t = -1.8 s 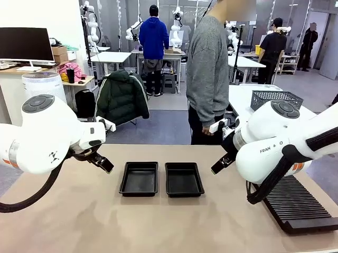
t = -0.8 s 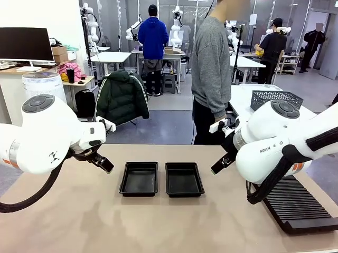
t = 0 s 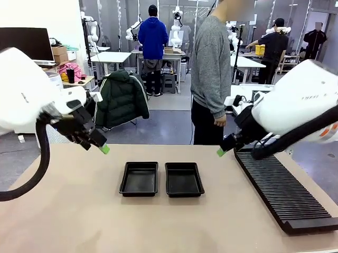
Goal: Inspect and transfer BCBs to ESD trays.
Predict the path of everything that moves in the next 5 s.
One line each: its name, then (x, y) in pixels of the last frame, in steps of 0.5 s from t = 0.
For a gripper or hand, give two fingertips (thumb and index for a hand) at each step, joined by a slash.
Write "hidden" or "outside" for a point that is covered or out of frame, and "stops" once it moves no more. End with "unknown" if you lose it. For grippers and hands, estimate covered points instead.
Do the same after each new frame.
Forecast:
hand on the left: (226, 122)/(223, 126) (234, 112)/(232, 116) (259, 92)/(258, 96) (279, 83)/(278, 88) (282, 92)/(282, 97) (280, 99)/(281, 104) (277, 101)/(279, 106) (277, 101)/(279, 106) (279, 99)/(280, 103) (282, 86)/(283, 91) (277, 72)/(277, 78)
robot's left gripper: (107, 153)/(90, 149) (106, 129)/(93, 137) (91, 115)/(88, 133) (82, 110)/(88, 133) (87, 111)/(92, 135) (86, 108)/(91, 133) (78, 109)/(83, 133) (67, 106)/(73, 131) (60, 105)/(67, 130) stops
robot's right gripper: (236, 149)/(219, 155) (240, 140)/(227, 134) (244, 140)/(236, 122) (240, 144)/(239, 120) (235, 146)/(235, 120) (237, 144)/(238, 119) (248, 142)/(251, 117) (257, 141)/(260, 116) (262, 141)/(264, 116) stops

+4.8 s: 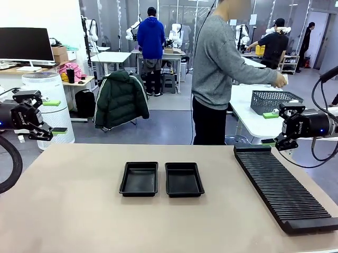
green circuit board: (283, 80) (263, 63) (255, 62) (253, 64) (251, 66) (253, 64) (254, 62) (255, 61) (258, 64) (260, 67) (260, 67)
hand on the left: (285, 79)/(285, 84) (265, 62)/(265, 69) (259, 63)/(256, 68) (258, 65)/(255, 69) (257, 67)/(254, 70) (255, 71)/(253, 74) (253, 75)/(251, 78) (254, 76)/(251, 79) (254, 72)/(256, 77) (254, 66)/(260, 74) (256, 66)/(259, 73)
hand on the right: outside (248, 64)/(250, 66) (252, 62)/(258, 60) (246, 65)/(251, 66) (245, 64)/(249, 67) (247, 64)/(253, 66) (250, 63)/(256, 65) (251, 61)/(257, 64) (254, 61)/(260, 64) (257, 65)/(265, 65) (257, 65)/(264, 65)

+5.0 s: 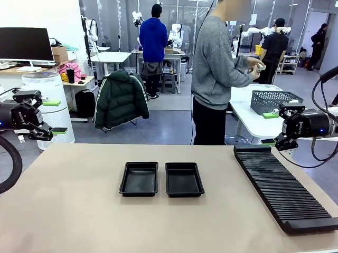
green circuit board: (260, 67) (255, 67) (255, 68) (252, 69) (253, 68) (255, 65) (256, 64) (252, 68) (241, 77) (236, 88) (242, 104)
hand on the left: (256, 66)/(259, 73) (259, 68)/(257, 73) (259, 70)/(257, 74) (258, 69)/(255, 74) (254, 73)/(250, 77) (251, 76)/(249, 79) (248, 72)/(251, 77) (245, 70)/(249, 78) (240, 73)/(240, 85) (227, 82)/(227, 94) (208, 94)/(211, 104)
hand on the right: (257, 65)/(264, 65) (251, 66)/(256, 67) (249, 68)/(253, 71) (252, 68)/(259, 67) (254, 66)/(261, 65) (255, 65)/(262, 61) (252, 64)/(257, 62) (248, 66)/(252, 67) (242, 73)/(247, 80) (241, 81)/(246, 85) (249, 96)/(254, 97)

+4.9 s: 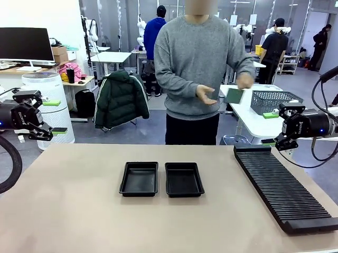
green circuit board: (234, 96) (274, 135) (279, 167) (277, 173) stops
hand on the left: (214, 90)/(217, 102) (182, 111)/(187, 114) (184, 114)/(191, 119) (181, 117)/(188, 121) (175, 126)/(178, 130) (169, 135)/(167, 139) (170, 139)/(166, 142) (182, 135)/(178, 139) (197, 135)/(193, 139) (211, 139)/(208, 142) (240, 114)/(238, 119)
hand on the right: (240, 89)/(246, 88) (281, 127)/(285, 131) (287, 159)/(293, 160) (284, 166)/(290, 167) (273, 153)/(279, 153) (261, 139)/(267, 140) (248, 128)/(253, 129) (231, 121)/(234, 120) outside outside outside
robot's right gripper: (262, 142)/(264, 117) (262, 142)/(264, 117) (262, 142)/(264, 117) (262, 142)/(264, 117) (262, 142)/(264, 117) (262, 142)/(264, 117) (269, 130)/(271, 105) (290, 119)/(288, 98) (300, 111)/(302, 104) (306, 113)/(319, 118) (306, 110)/(325, 124)

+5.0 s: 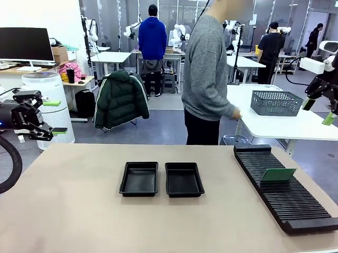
hand on the left: (240, 114)/(238, 119) (270, 75)/(269, 80) (279, 95)/(278, 100) (275, 100)/(278, 105) (275, 100)/(278, 105) (271, 88)/(273, 94) (267, 76)/(268, 82) (264, 69)/(266, 75) (265, 67)/(267, 75) (264, 74)/(264, 80) (260, 75)/(261, 80)
robot's right gripper: (306, 110)/(325, 124) (311, 115)/(330, 130) (310, 115)/(329, 130) (306, 123)/(325, 138) (297, 139)/(315, 156) (288, 148)/(304, 166) (282, 156)/(297, 173) (279, 159)/(292, 177) (276, 160)/(287, 177) (276, 164)/(285, 177) (278, 167)/(283, 175)

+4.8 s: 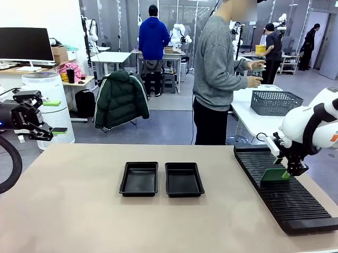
green circuit board: (278, 176) (277, 174) (276, 172) (276, 171) (276, 170) (280, 164) (288, 147) (293, 130) (293, 126) (285, 127) (260, 134)
green circuit board: (257, 71) (260, 69) (264, 70) (263, 70) (263, 70) (263, 71) (264, 70) hidden hidden hidden hidden
hand on the left: (262, 79)/(260, 83) (256, 69)/(263, 77) (261, 70)/(267, 74) (263, 71)/(265, 75) (265, 72)/(263, 76) (265, 73)/(263, 77) (265, 70)/(267, 75) (268, 67)/(271, 71) (267, 66)/(269, 72) (265, 65)/(267, 72) (264, 64)/(268, 72)
hand on the right: (257, 66)/(265, 62) (258, 67)/(267, 64) (258, 70)/(265, 66) (254, 72)/(259, 70) (249, 73)/(253, 74) (248, 73)/(251, 74) (250, 69)/(255, 70) (256, 63)/(262, 63) outside outside (257, 65)/(267, 62)
robot's right gripper: (277, 166)/(284, 176) (278, 167)/(282, 172) (278, 166)/(279, 167) (280, 166)/(281, 166) (281, 166)/(281, 166) (285, 159)/(285, 159) (295, 141)/(295, 141) (300, 121)/(300, 121) (299, 117)/(299, 118) (299, 118)/(299, 118) (265, 126)/(265, 126)

